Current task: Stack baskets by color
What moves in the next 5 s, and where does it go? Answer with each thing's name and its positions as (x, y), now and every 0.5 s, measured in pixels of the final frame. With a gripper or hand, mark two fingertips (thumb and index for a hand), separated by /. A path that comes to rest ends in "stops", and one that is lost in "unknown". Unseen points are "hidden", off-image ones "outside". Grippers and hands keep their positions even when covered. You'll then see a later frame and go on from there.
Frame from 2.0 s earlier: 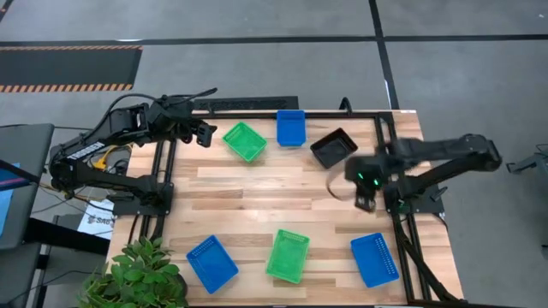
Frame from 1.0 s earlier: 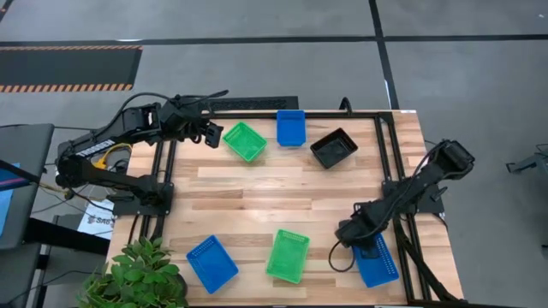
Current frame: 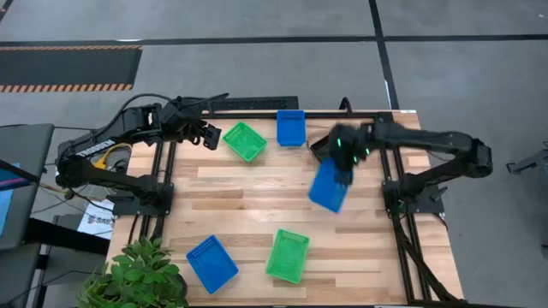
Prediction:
blue plastic basket: (330, 185) (307, 122) (300, 127) (298, 133) (298, 142) (295, 148) (293, 154) stops
blue plastic basket: (291, 127) (291, 127) (288, 126) (283, 124) (277, 121) stops
human hand: outside (344, 306)/(350, 296) (331, 298)/(336, 282) (323, 292)/(326, 271) (337, 295)/(340, 275) (344, 300)/(347, 283) (330, 302)/(331, 286) (325, 301)/(325, 283) outside outside outside
robot's right gripper: (334, 167)/(335, 167) (310, 106)/(311, 106) (297, 108)/(297, 108) (296, 113)/(296, 110) (298, 116)/(299, 109) (305, 123)/(308, 115) (293, 134)/(294, 124) (287, 117)/(290, 108) (288, 120)/(293, 113) (287, 123)/(291, 118) (286, 121)/(289, 118)

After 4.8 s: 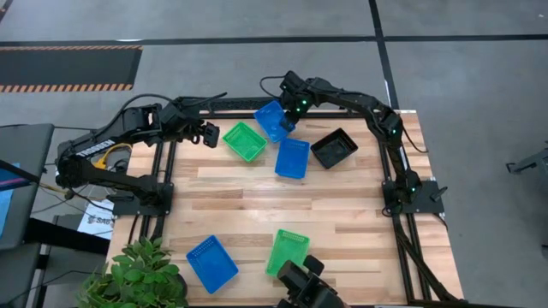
blue plastic basket: (292, 158) (292, 159) (295, 162) (297, 169) (297, 169) (297, 169) (298, 172) (298, 173) (298, 173) (298, 173) (295, 168)
blue plastic basket: (274, 121) (274, 122) (273, 121) (277, 105) (302, 131) (298, 160) (298, 164) (298, 167) (298, 169) (298, 171) (295, 167)
robot's right gripper: (287, 121)/(289, 119) (285, 126)/(290, 121) (289, 126)/(289, 125) (294, 100)/(295, 100) (320, 140)/(321, 140) (311, 174)/(311, 174) (309, 180)/(311, 180) (308, 180)/(310, 180) (310, 177)/(314, 177) (308, 194)/(312, 191) (303, 195)/(305, 193)

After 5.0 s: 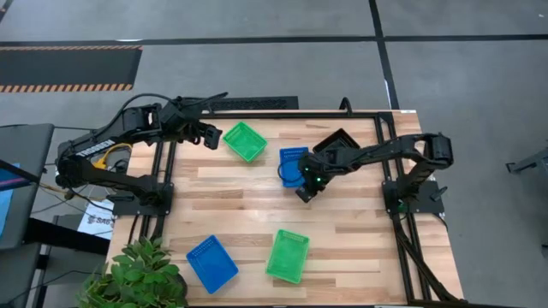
blue plastic basket: (295, 168) (279, 141) stops
blue plastic basket: (295, 167) (279, 140) stops
blue plastic basket: (212, 264) (212, 264) (212, 264) (212, 264) (212, 263) (214, 259) (223, 238) (244, 217) (266, 197) (268, 191) (265, 190)
green plastic basket: (245, 141) (238, 137) stops
robot's left gripper: (208, 125)/(221, 131) (210, 140)/(221, 148) (209, 191)/(216, 205) (200, 228)/(206, 242) (197, 233)/(202, 247) (212, 225)/(216, 239) (233, 195)/(238, 208) (264, 153)/(273, 162) (246, 106)/(258, 115) (210, 91)/(223, 98) (178, 87)/(189, 93)
robot's right gripper: (303, 195)/(305, 193) (291, 155)/(294, 153) (298, 133)/(301, 131) (310, 135)/(312, 132) (309, 141)/(311, 138) (311, 142)/(313, 139) (313, 142)/(315, 139) (316, 144)/(318, 141) (289, 168)/(295, 162) (280, 196)/(286, 187) (274, 194)/(279, 189)

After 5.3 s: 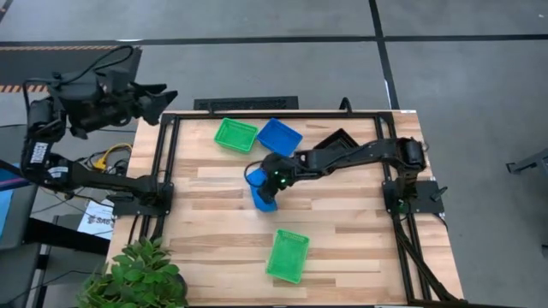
blue plastic basket: (263, 189) (256, 191) (241, 199) (241, 200) (247, 195) (255, 169) (278, 117) (281, 122) (283, 127) (283, 130) (283, 132)
robot's left gripper: (168, 86)/(178, 93) (162, 93)/(173, 99) (162, 93)/(173, 100) (161, 96)/(173, 103) (161, 96)/(173, 103) (161, 96)/(173, 103) (160, 98)/(172, 104) (157, 102)/(169, 106) (160, 102)/(173, 106) stops
robot's right gripper: (259, 191)/(264, 186) (252, 188)/(257, 183) (253, 191)/(258, 186) (250, 197)/(258, 189) (256, 202)/(260, 198) (260, 170)/(260, 170) (288, 114)/(288, 114) (288, 118)/(288, 118) (288, 124)/(288, 124) stops

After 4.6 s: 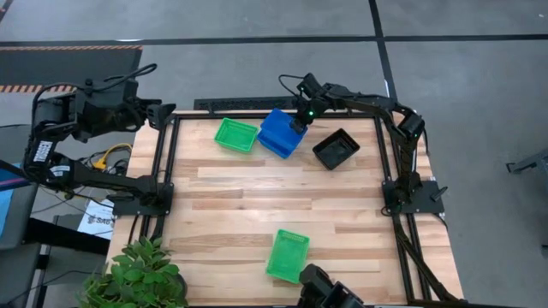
green plastic basket: (288, 256) (288, 256) (288, 256) (288, 256) (288, 256) (288, 256) (284, 245) (280, 235) (262, 201) (244, 158) (232, 124)
robot's left gripper: (162, 101)/(175, 105) (162, 101)/(175, 105) (162, 102)/(175, 106) (163, 103)/(176, 107) (163, 103)/(176, 108) (166, 106)/(178, 113) (169, 109)/(180, 119) (170, 112)/(180, 123) (165, 112)/(174, 124) (160, 106)/(171, 118) (159, 106)/(170, 118)
robot's right gripper: (289, 127)/(289, 127) (290, 127)/(290, 126) (288, 127)/(290, 124) (295, 130)/(298, 126) (297, 139)/(300, 135) (307, 188)/(309, 181) (294, 229)/(298, 218) (290, 239)/(293, 231) (270, 189)/(270, 189) (248, 115)/(248, 115) (243, 128)/(243, 128)

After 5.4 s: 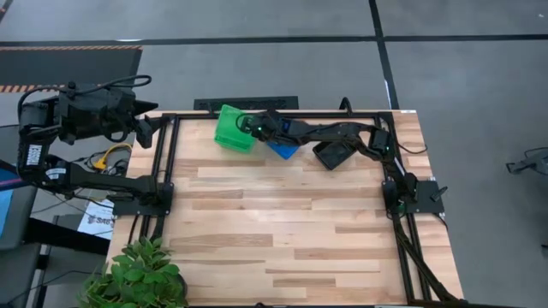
green plastic basket: (236, 126) (235, 130) (234, 132) (232, 133) (231, 134) stops
robot's left gripper: (159, 106)/(170, 118) (159, 106)/(170, 118) (159, 106)/(170, 118) (159, 107)/(170, 119) (159, 107)/(170, 119) (159, 107)/(170, 119) (161, 99)/(172, 111) (165, 92)/(176, 105) (162, 114)/(167, 127) (177, 140)/(181, 151) (202, 156)/(205, 167)
robot's right gripper: (251, 129)/(252, 129) (250, 128)/(254, 130) (242, 120)/(250, 122) (237, 115)/(244, 113) (253, 112)/(260, 111) (246, 129)/(252, 127) (265, 94)/(271, 90) (350, 103)/(353, 96) (370, 131)/(370, 124) (355, 155)/(356, 150) (346, 164)/(347, 158)

